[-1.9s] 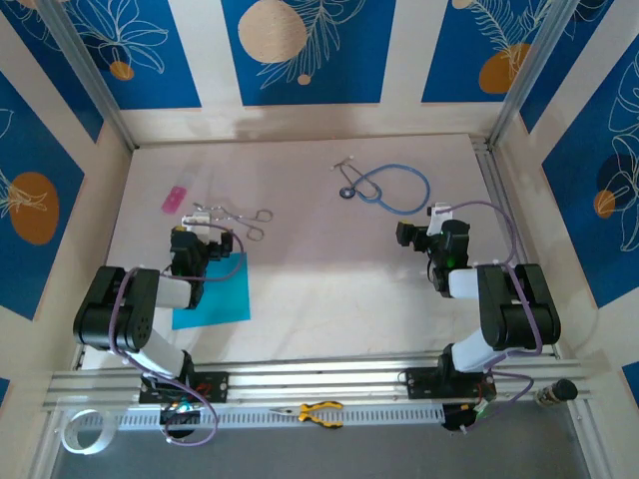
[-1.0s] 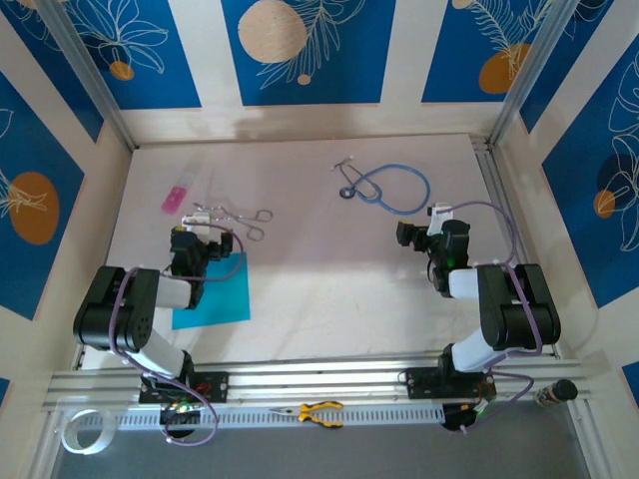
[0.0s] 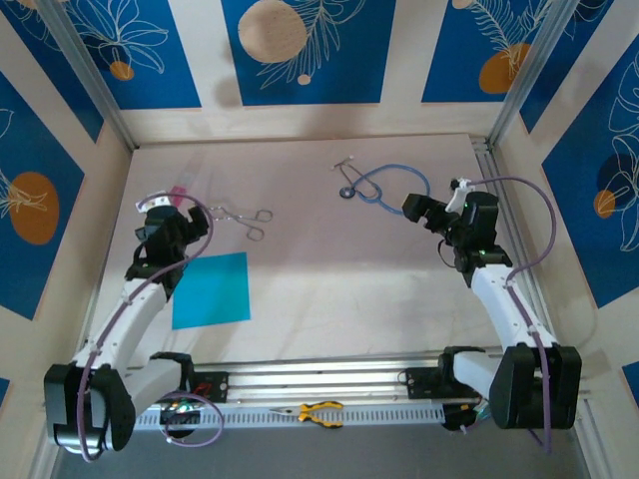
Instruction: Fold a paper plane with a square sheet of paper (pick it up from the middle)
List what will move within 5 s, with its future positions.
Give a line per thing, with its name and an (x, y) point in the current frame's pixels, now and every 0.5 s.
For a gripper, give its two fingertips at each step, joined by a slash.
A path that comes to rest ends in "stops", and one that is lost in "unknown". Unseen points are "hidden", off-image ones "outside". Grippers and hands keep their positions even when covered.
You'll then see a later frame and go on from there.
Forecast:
turquoise square paper sheet: (211, 289) (211, 289) (211, 289) (215, 289) (256, 285) (290, 281) (296, 280) (296, 280) (296, 281) (296, 284) (299, 291)
robot's left gripper: (155, 226)/(191, 212) (186, 274)/(218, 259) (192, 289)/(224, 274) (207, 299)/(238, 285) (245, 295)/(276, 285) (289, 281)/(322, 277) (281, 263)/(314, 271) (283, 280)/(311, 286) (290, 281)/(321, 285) (280, 276)/(309, 281) (283, 292)/(313, 294)
robot's right gripper: (409, 199)/(437, 208) (344, 246)/(373, 247) (347, 258)/(382, 252) (348, 257)/(383, 252) (365, 253)/(401, 254) (382, 252)/(417, 258) (374, 263)/(408, 267) (384, 263)/(419, 268) (385, 260)/(419, 266) stops

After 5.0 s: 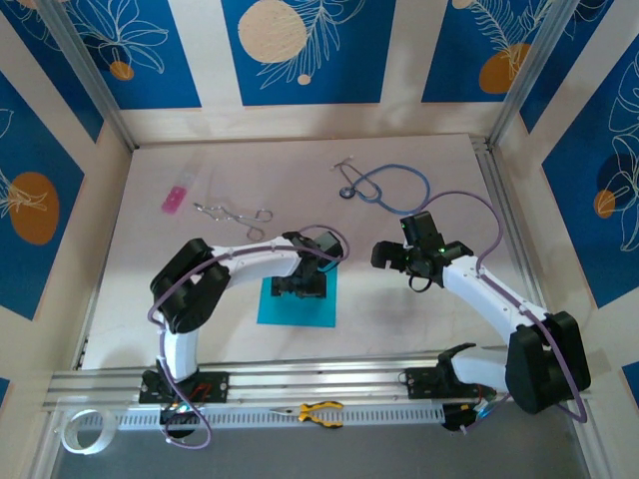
turquoise square paper sheet: (299, 291) (299, 292) (299, 292) (299, 292) (299, 292) (300, 292) (300, 290) (308, 287) (331, 276) (343, 268) (335, 273)
robot's left gripper: (282, 292)/(313, 294) (281, 279)/(312, 284) (282, 284)/(313, 288) (283, 286)/(314, 289) (285, 288)/(314, 290) (286, 288)/(314, 289) (291, 287)/(310, 287) (302, 281)/(317, 282) (326, 270)/(337, 269) (333, 263)/(340, 258) (321, 271)/(331, 266)
robot's right gripper: (381, 257)/(415, 263) (378, 257)/(411, 262) (376, 257)/(409, 263) (376, 259)/(409, 264) (375, 260)/(408, 265) (374, 260)/(407, 265) (374, 261)/(407, 266) (377, 259)/(411, 264) (386, 248)/(415, 264) (376, 238)/(397, 259) (362, 254)/(381, 268)

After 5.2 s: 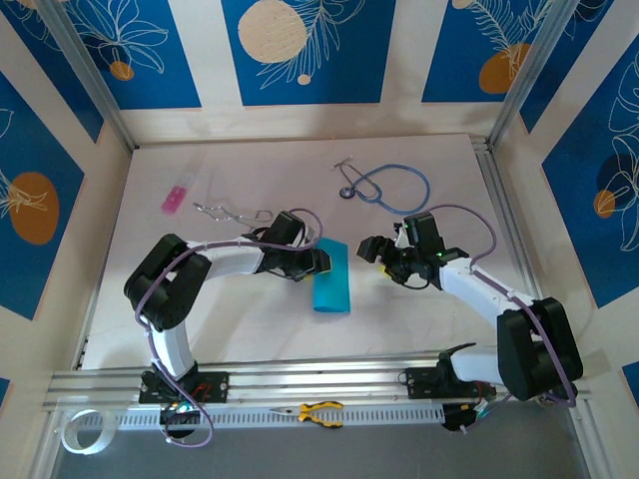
robot's left gripper: (316, 273)/(328, 269) (303, 270)/(318, 267) (299, 273)/(315, 270) stops
robot's right gripper: (360, 254)/(379, 268) (355, 256)/(375, 269) (354, 257)/(373, 270) (354, 259)/(374, 273) (356, 263)/(378, 278) (356, 264)/(378, 279) (356, 265)/(378, 279) (356, 265)/(379, 280) (357, 265)/(376, 277) stops

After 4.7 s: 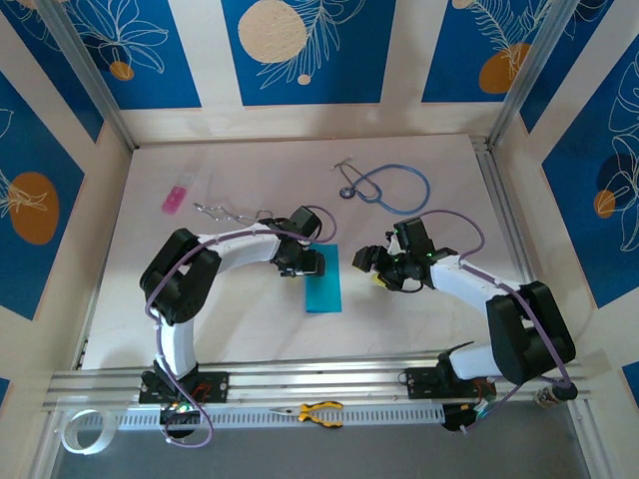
robot's left gripper: (298, 273)/(317, 273) (298, 274)/(317, 274) (298, 274)/(317, 274) (298, 274)/(317, 274) (298, 274)/(317, 274) (298, 269)/(320, 267) (317, 248)/(318, 248) (322, 263)/(323, 263) (316, 274)/(316, 274) (320, 270)/(321, 270) (318, 287)/(319, 287)
robot's right gripper: (355, 265)/(373, 277) (353, 269)/(370, 280) (349, 278)/(349, 279) (334, 274)/(334, 274) (333, 276)/(334, 276) (341, 271)/(341, 271) stops

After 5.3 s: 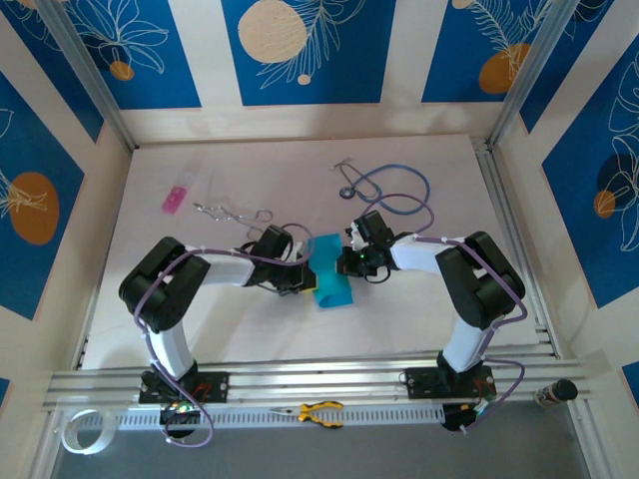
robot's left gripper: (317, 287)/(317, 287) (323, 285)/(324, 285) (319, 295)/(319, 295) (326, 288)/(326, 288) (319, 304)/(319, 304) (313, 313)/(314, 313) (312, 278)/(312, 278) (317, 266)/(317, 266) (316, 268)/(316, 268) (321, 250)/(321, 249) (316, 260)/(317, 260)

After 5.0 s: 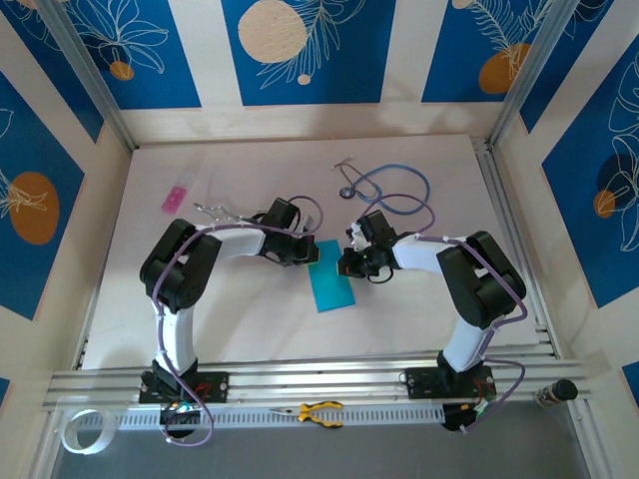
robot's left gripper: (316, 260)/(317, 260) (314, 252)/(316, 252) (313, 252)/(313, 252) (306, 246)/(307, 245) (299, 235)/(300, 235) (316, 254)/(317, 254) (318, 269)/(318, 269) (316, 270)/(316, 270) (318, 259)/(319, 258) (317, 259)/(317, 258) (312, 250)/(313, 250)

